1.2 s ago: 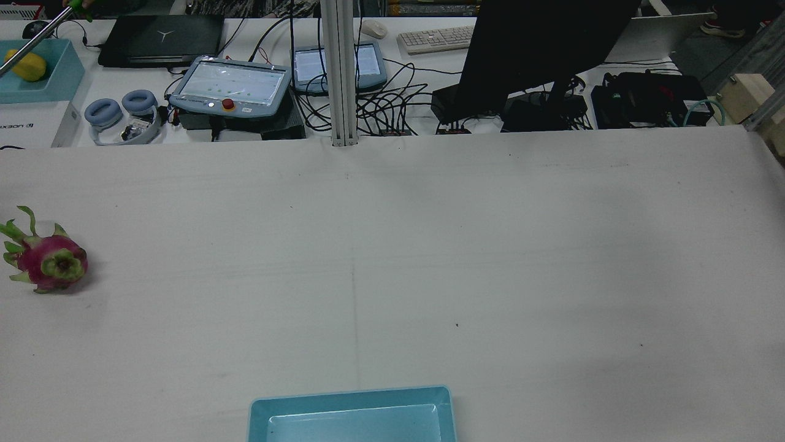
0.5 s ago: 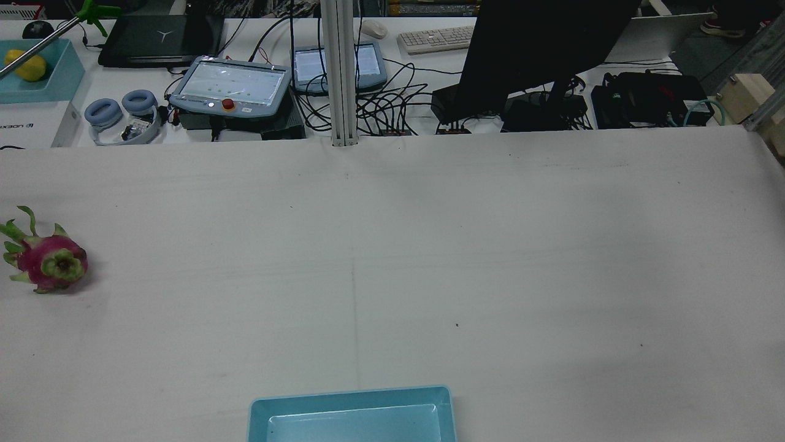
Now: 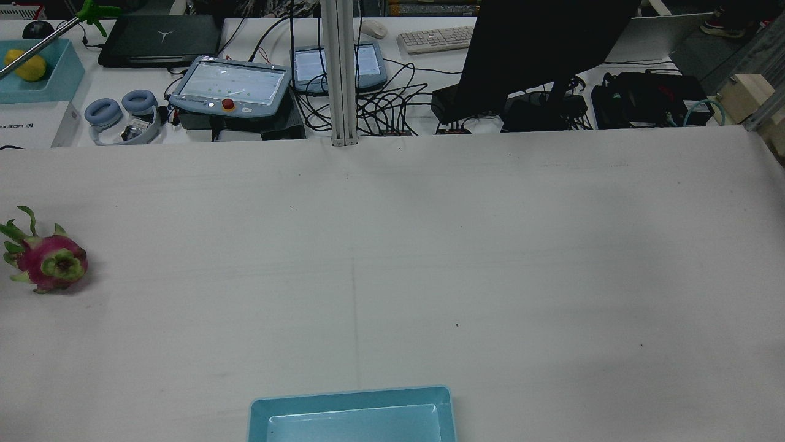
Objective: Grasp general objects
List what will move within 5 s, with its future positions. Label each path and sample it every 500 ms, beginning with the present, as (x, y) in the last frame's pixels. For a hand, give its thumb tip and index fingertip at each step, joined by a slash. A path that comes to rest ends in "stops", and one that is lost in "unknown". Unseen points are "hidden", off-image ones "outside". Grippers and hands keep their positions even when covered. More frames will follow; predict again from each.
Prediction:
pink dragon fruit: (50, 259) (50, 259) (50, 259) (50, 259) (50, 259) (50, 259) (50, 259) (53, 258) (53, 258) (44, 255) (49, 243)
white five-fingered robot hand: outside outside (44, 231)/(60, 206) (44, 237)/(64, 217) (44, 242)/(67, 228) (42, 256)/(78, 240) (40, 270)/(89, 252) (36, 276)/(91, 256) (27, 281)/(86, 261) (12, 290)/(71, 263) (4, 290)/(74, 247)

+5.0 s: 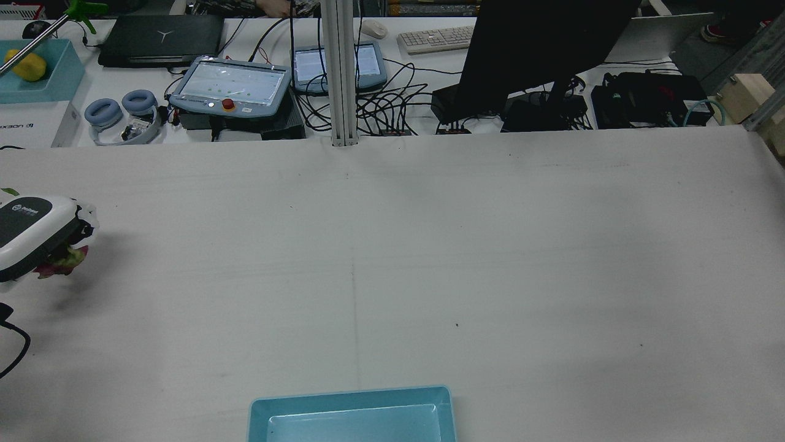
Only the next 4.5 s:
pink dragon fruit: (47, 242) (88, 258) (143, 311) (230, 409) hidden hidden hidden (348, 440) stops
white five-fingered robot hand: (2, 290)/(72, 247) (26, 304)/(101, 259) (77, 350)/(141, 297) (160, 435)/(210, 399) (269, 441)/(314, 441) (302, 441)/(349, 441) (332, 441)/(382, 441) (355, 441)/(407, 441) (313, 425)/(351, 412) (210, 354)/(228, 289)

